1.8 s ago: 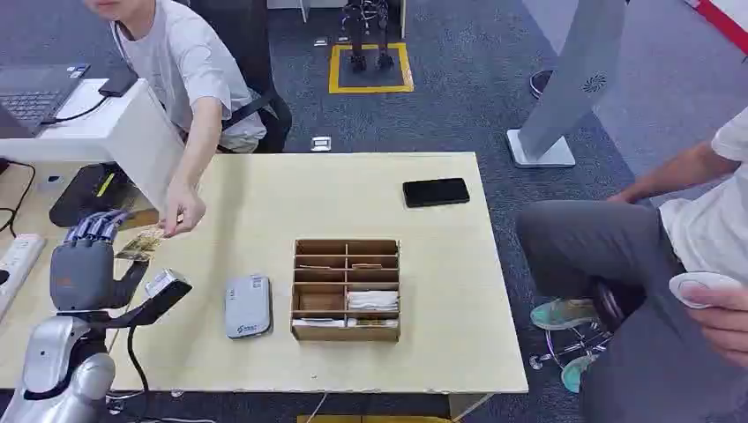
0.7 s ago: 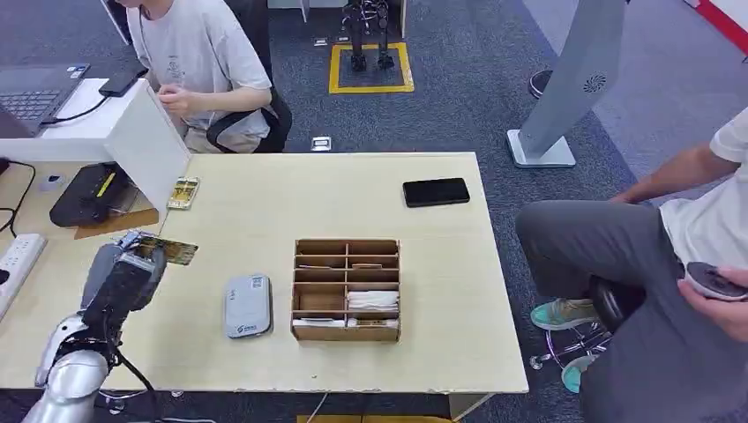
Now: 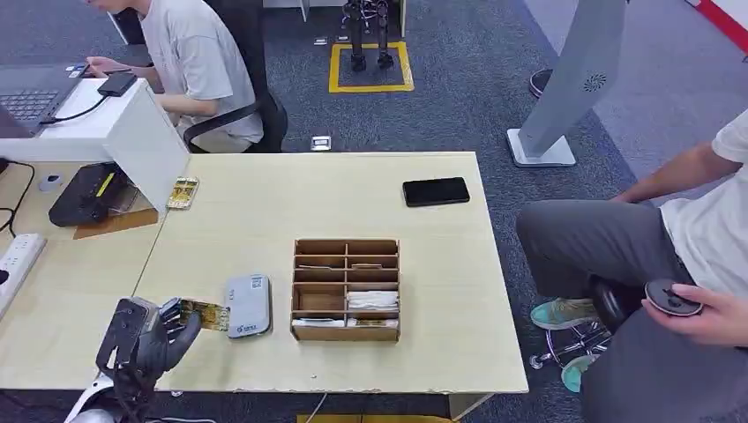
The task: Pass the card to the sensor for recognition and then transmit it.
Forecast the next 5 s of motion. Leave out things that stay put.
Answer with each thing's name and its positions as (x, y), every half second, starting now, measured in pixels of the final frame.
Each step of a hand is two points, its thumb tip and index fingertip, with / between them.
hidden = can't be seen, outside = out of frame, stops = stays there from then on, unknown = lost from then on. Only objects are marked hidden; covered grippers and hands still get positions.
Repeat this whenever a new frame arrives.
gold patterned card: (203, 314) (208, 307) (209, 298) (208, 292) (219, 298) (226, 302) (233, 314) (242, 320) (251, 325) stops
round grey and white remote: (673, 298) (653, 300) (639, 301) (639, 296) (647, 284) (639, 286) (631, 292) stops
brownish smartphone: hidden hidden (76, 57) (96, 54) (106, 53) (106, 60) (116, 62) (119, 62) (119, 61) (121, 58) (128, 62)
robot hand: (196, 314)/(182, 301) (202, 309)/(186, 299) (204, 301)/(186, 293) (203, 295)/(187, 288) (213, 300)/(201, 293) (220, 303)/(207, 297) (233, 314)/(219, 305) (240, 320)/(227, 310) (246, 324)/(233, 315) (250, 327)/(240, 320) (246, 328)/(234, 321)
left person's right-side hand: outside outside outside (90, 43)/(85, 57) (100, 43)/(92, 58) (100, 47)/(95, 61) (111, 49)/(101, 63) (113, 50)/(102, 63) (114, 49)/(103, 62) (125, 48)/(110, 61) (135, 62)/(128, 75)
left person's left-side hand: (88, 60)/(91, 70) (80, 54)/(66, 58) (82, 50)/(62, 54) (95, 50)/(84, 60) (102, 48)/(92, 61) (105, 52)/(95, 64) (114, 55)/(99, 66) (116, 55)/(99, 67) (115, 54)/(100, 66) (116, 51)/(104, 63) (122, 51)/(112, 64)
right person's hand with wristwatch: (673, 289)/(644, 303) (653, 291)/(626, 307) (639, 291)/(614, 309) (638, 286)/(614, 304) (647, 275)/(621, 290) (637, 276)/(614, 293) (629, 282)/(610, 299) stops

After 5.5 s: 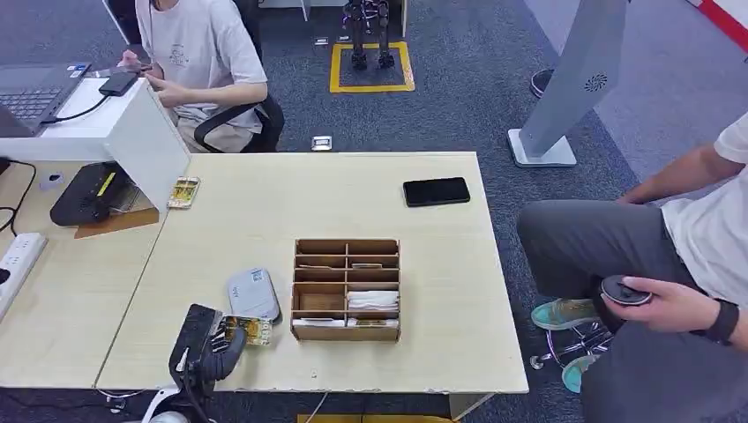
gold patterned card: (248, 331) (243, 327) (237, 320) (230, 303) (240, 303) (253, 307) (257, 308) (257, 307) (235, 284) (212, 261) (211, 259)
round grey and white remote: (626, 290) (621, 289) (615, 286) (609, 278) (606, 268) (604, 267) (627, 265) (664, 262) (646, 267) (628, 272) (633, 285)
robot hand: (241, 330)/(228, 321) (236, 326)/(223, 319) (231, 320)/(216, 314) (225, 305)/(208, 300) (235, 304)/(221, 298) (248, 308)/(236, 302) (252, 309)/(240, 303) (252, 308)/(238, 304) (231, 285)/(216, 281) (209, 262)/(194, 258) (207, 260)/(193, 256)
left person's right-side hand: (145, 76)/(146, 89) (193, 123)/(196, 136) (232, 164)/(238, 176) (232, 179)/(245, 190) (231, 179)/(244, 190) (229, 197)/(244, 209) (227, 233)/(239, 244) (224, 272)/(233, 280) (220, 251)/(237, 267) (216, 230)/(242, 254) (229, 222)/(257, 235)
left person's left-side hand: (127, 51)/(120, 64) (123, 59)/(124, 69) (119, 65)/(125, 73) (115, 65)/(123, 73) outside outside outside outside outside outside outside
right person's hand with wristwatch: (624, 280)/(603, 297) (620, 280)/(597, 295) (614, 278)/(591, 292) (607, 270)/(586, 285) (604, 258)/(584, 274) (603, 257)/(583, 273) (627, 256)/(601, 272) (667, 251)/(631, 266) (647, 257)/(616, 273) (627, 262)/(601, 279) (631, 274)/(605, 291)

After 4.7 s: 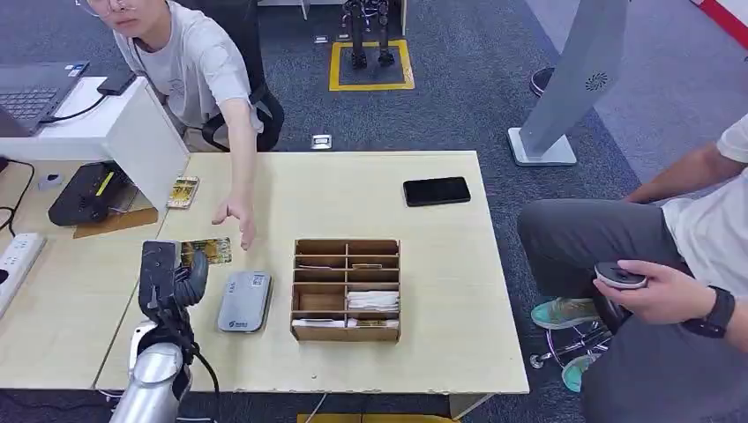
gold patterned card: (203, 251) (214, 265) (215, 279) (211, 283) (215, 293) (225, 302) (231, 305) (237, 308) (238, 303) (152, 208) (89, 150)
round grey and white remote: (621, 275) (638, 291) (639, 300) (630, 301) (623, 296) (615, 291) (609, 290) (624, 284) (708, 249) (707, 210) (665, 221)
robot hand: (200, 252)/(185, 249) (210, 266)/(197, 261) (211, 279)/(198, 274) (207, 284)/(194, 279) (210, 294)/(199, 288) (220, 302)/(209, 295) (226, 306)/(214, 297) (233, 310)/(219, 300) (233, 305)/(218, 297) (146, 214)/(126, 210) (77, 155)/(54, 147)
left person's right-side hand: (214, 222)/(244, 249) (240, 222)/(265, 230) (265, 221)/(277, 229) (259, 227)/(276, 235) (235, 243)/(281, 256) (231, 268)/(278, 278) (232, 272)/(273, 286) (229, 280)/(269, 293) (233, 280)/(274, 293) (227, 275)/(278, 278) (217, 226)/(249, 238)
right person's hand with wristwatch: (619, 264)/(595, 282) (636, 279)/(610, 297) (637, 288)/(612, 306) (628, 290)/(605, 307) (620, 285)/(598, 302) (613, 280)/(593, 297) (606, 278)/(588, 296) (624, 272)/(601, 289) (718, 237)/(673, 249) (715, 193)/(677, 207) (644, 217)/(631, 238)

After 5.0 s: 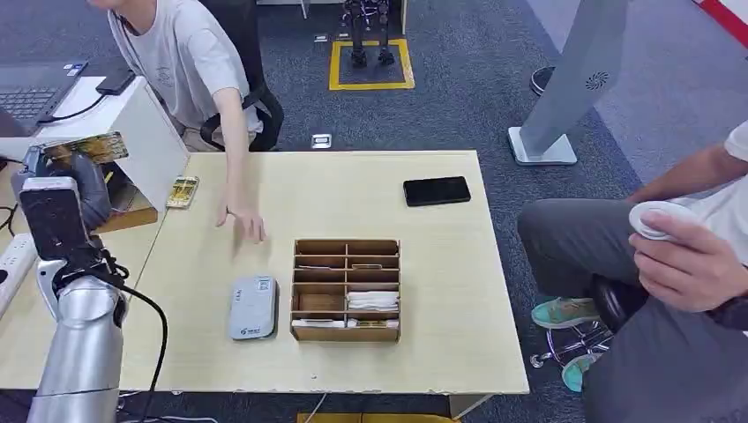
gold patterned card: (89, 150) (84, 152) (129, 167) (168, 181) (179, 188) stops
round grey and white remote: (665, 221) (663, 222) hidden hidden hidden hidden (666, 256) (658, 258) (659, 255) stops
brownish smartphone: hidden hidden hidden hidden (65, 46) (75, 45) (85, 36) (86, 32) (84, 38) (85, 38) (86, 45)
robot hand: (77, 155)/(54, 147) (81, 154)/(63, 143) (111, 165)/(55, 122) (142, 190)/(60, 120) (194, 269)/(133, 195) (284, 350)/(266, 284) (319, 376)/(325, 317) (324, 361)/(326, 298) (322, 351)/(317, 287) (318, 341)/(308, 274) (318, 339)/(304, 271)
left person's right-side hand: (217, 226)/(249, 238) (107, 139)/(103, 151) (144, 158)/(142, 167) (174, 172)/(176, 181) (177, 171)/(185, 184) stops
left person's left-side hand: outside outside outside (82, 61)/(83, 68) (68, 41)/(60, 52) (76, 40)/(68, 51) (86, 32)/(78, 43) (87, 27)/(80, 38) (86, 31)/(81, 44) (100, 28)/(84, 43) (101, 33)/(88, 49)
right person's hand with wristwatch: (644, 217)/(631, 238) (639, 219)/(625, 236) outside outside outside (697, 247)/(700, 269) (647, 251)/(653, 270) (637, 253)/(643, 272) (638, 249)/(643, 269) (637, 250)/(643, 269) (641, 245)/(647, 265)

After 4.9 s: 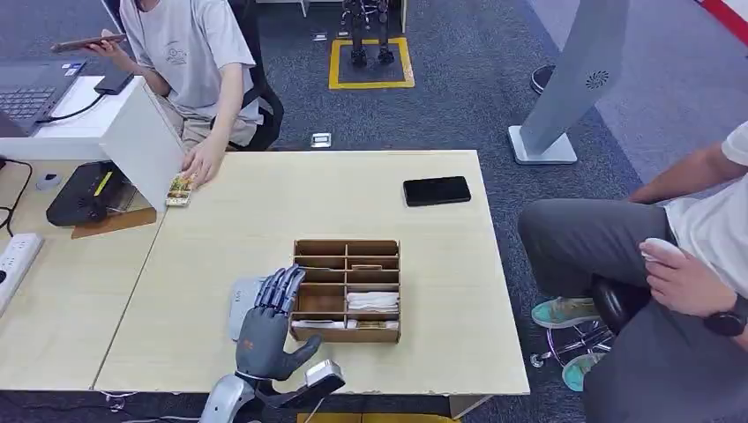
wooden card organizer: (346, 290) (346, 290) (346, 290) (343, 294) (339, 300) (336, 308) (333, 317) stops
gold patterned card: (318, 324) (318, 324) (318, 324) (317, 328) (316, 334) (313, 338) (310, 341) (280, 298) (250, 256) (220, 213) (175, 178)
round grey and white remote: (663, 252) (666, 249) (665, 250) (665, 252) (666, 255) (688, 247) (711, 238) (699, 231) (686, 224) (674, 216) (678, 222)
brownish smartphone: (88, 42) (78, 55) hidden hidden (70, 57) hidden hidden hidden hidden hidden hidden
robot hand: (318, 339)/(304, 271) (319, 340)/(303, 271) (325, 344)/(309, 275) (322, 338)/(315, 292) (314, 326)/(320, 318) (313, 327)/(321, 321) (311, 327)/(321, 324) (278, 284)/(288, 278) (245, 241)/(254, 233) (213, 199)/(221, 187) (166, 164)/(175, 154)
left person's right-side hand: (182, 169)/(185, 180) (185, 171)/(187, 189) (185, 171)/(190, 198) (184, 171)/(191, 201) (181, 173)/(191, 200) (189, 172)/(196, 196) (196, 172)/(201, 192) (208, 184)/(219, 205) (220, 196)/(238, 219) (231, 208)/(256, 233) (203, 187)/(213, 212)
left person's left-side hand: (104, 30)/(89, 47) (90, 42)/(86, 58) outside outside (84, 44)/(78, 61) outside outside outside outside outside outside
right person's hand with wristwatch: (640, 245)/(646, 265) (644, 243)/(650, 263) (645, 246)/(649, 264) (645, 249)/(649, 266) (645, 252)/(649, 269) (665, 242)/(666, 259) (685, 233)/(683, 249) (673, 227)/(668, 243) (662, 222)/(654, 236) (650, 216)/(639, 230) (656, 220)/(642, 236)

